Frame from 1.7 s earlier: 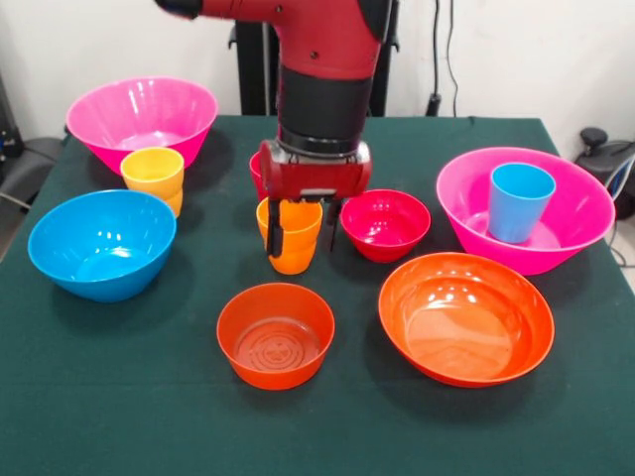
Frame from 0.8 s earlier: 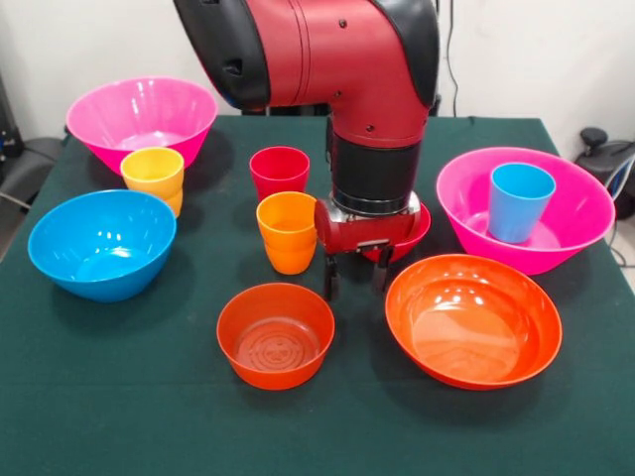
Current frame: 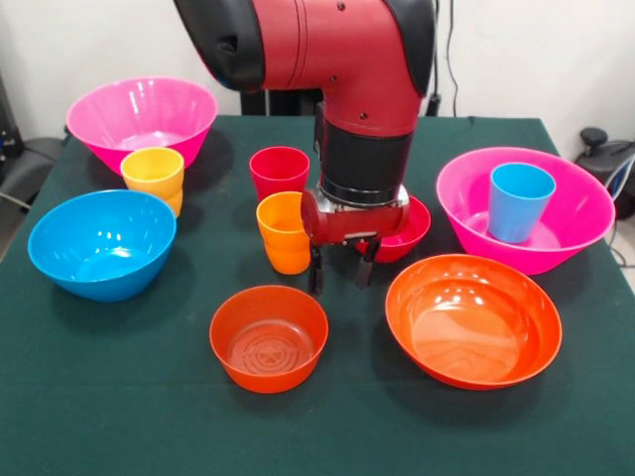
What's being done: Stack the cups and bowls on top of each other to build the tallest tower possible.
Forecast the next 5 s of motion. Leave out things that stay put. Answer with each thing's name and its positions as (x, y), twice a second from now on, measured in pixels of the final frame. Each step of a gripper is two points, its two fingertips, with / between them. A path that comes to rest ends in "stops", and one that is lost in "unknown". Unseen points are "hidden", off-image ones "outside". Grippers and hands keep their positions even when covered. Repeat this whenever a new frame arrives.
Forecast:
small orange bowl: (269, 338) (269, 338) (269, 338) (270, 336) (281, 313) (283, 295) (284, 339) (277, 348) (276, 339) (269, 339) (269, 339)
gripper: (360, 286)/(325, 290) (347, 266)/(310, 269) (327, 271)/(289, 274) (336, 284)/(301, 288) (339, 296)/(306, 302) (333, 303)/(300, 309) (325, 302)/(291, 307) (314, 300)/(278, 305) (332, 308)/(298, 316) (341, 312)/(308, 323) (343, 317)/(311, 328)

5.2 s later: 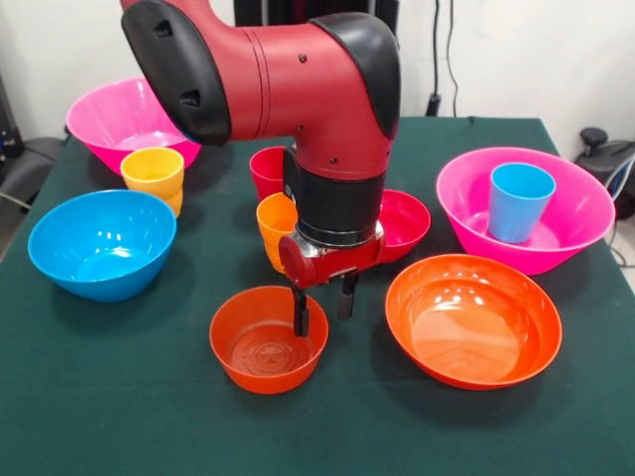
small orange bowl: (269, 339) (272, 339) (291, 310) (317, 275) (356, 244) (383, 218) (380, 182) (423, 148) (454, 139) (479, 136) (482, 141)
gripper: (344, 319)/(313, 330) (328, 329)/(328, 329) (331, 318)/(331, 318) (361, 269)/(361, 269) (423, 234)/(423, 234) (430, 215)/(430, 215) (430, 178)/(430, 178) (469, 141)/(469, 141) (512, 129)/(512, 129) (524, 132)/(524, 132) (524, 141)/(524, 141)

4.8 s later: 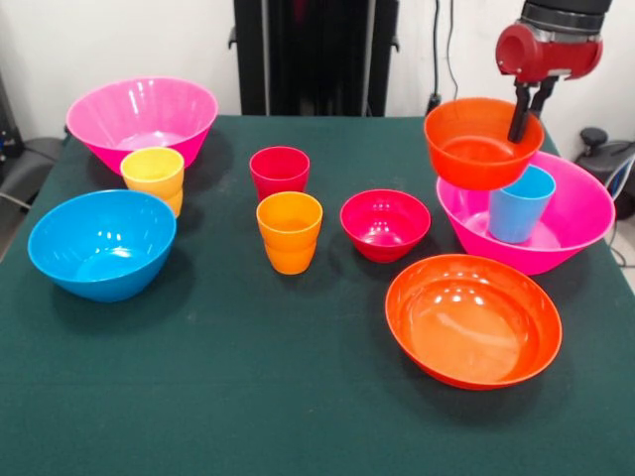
small orange bowl: (482, 143) (483, 138) (490, 131) (503, 122) (507, 126) (501, 139) (508, 147) (529, 150) (526, 149) (512, 168) (503, 177)
gripper: (526, 140)/(526, 140) (524, 137)/(524, 137) (530, 130)/(530, 130) (544, 121)/(544, 121) (546, 126)/(546, 126) (534, 140)/(534, 140) (542, 151)/(542, 151) (566, 152)/(566, 152) (563, 151)/(563, 151) (568, 152)/(555, 151) (569, 152)/(543, 151)

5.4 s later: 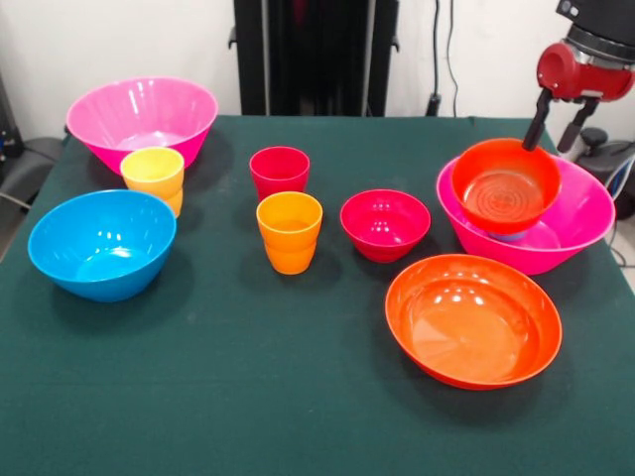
small orange bowl: (506, 186) (515, 178) (507, 174) (506, 170) (512, 170) (505, 164) (493, 155) (495, 157) (507, 130) (510, 112) (505, 100)
gripper: (564, 152)/(538, 150) (552, 151)/(552, 151) (553, 151)/(553, 151) (557, 149)/(557, 149) (563, 146)/(563, 146) (557, 141)/(557, 141) (545, 132)/(545, 132) (547, 135)/(547, 135) (557, 109)/(557, 109) (561, 94)/(561, 94) (562, 82)/(562, 82)

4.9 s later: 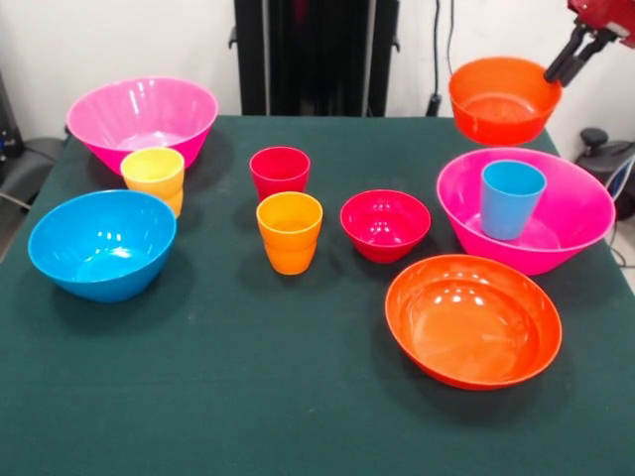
small orange bowl: (504, 100) (509, 102) (515, 114) (505, 138) (493, 134) (501, 133) (514, 142) (517, 149) (517, 155) (520, 186) (530, 209)
gripper: (560, 86)/(560, 86) (567, 81)/(567, 81) (575, 96)/(575, 96) (562, 123)/(562, 123) (547, 126)/(547, 126) (552, 120)/(552, 120) (571, 135)/(571, 135) (572, 140)/(572, 140) (575, 145)/(575, 145) (573, 150)/(571, 148) (587, 156)/(564, 141)

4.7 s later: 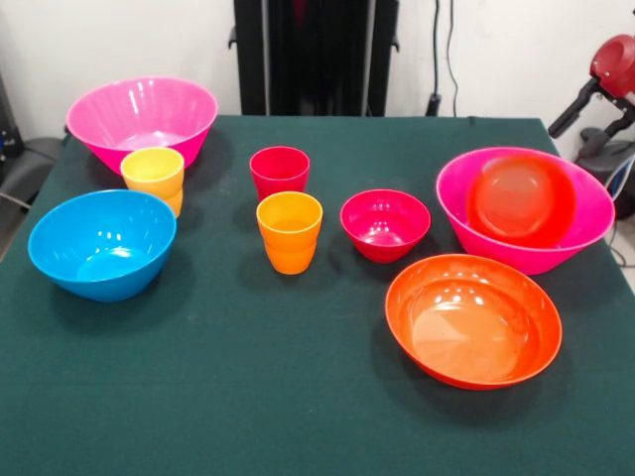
small orange bowl: (521, 201) (537, 214) (536, 215) (536, 215) (536, 215) (536, 215) (536, 215) (535, 211) (544, 201) (563, 189) (562, 168)
blue cup: hidden (511, 187) (513, 188) (514, 188) (514, 188) (514, 188) (514, 188) (507, 185) (495, 184) (496, 186) (500, 186)
large pink bowl: (525, 209) (525, 209) (525, 209) (525, 209) (525, 209) (525, 209) (525, 209) (525, 207) (531, 202) (545, 197) (545, 197)
gripper: (583, 156)/(563, 142) (587, 156)/(564, 141) (587, 156)/(564, 141) (589, 166)/(567, 151) (579, 197)/(556, 182) (558, 206)/(534, 190) (555, 210)/(530, 195) (550, 196)/(523, 181) (543, 179)/(518, 163) (534, 166)/(534, 166) (532, 154)/(532, 154)

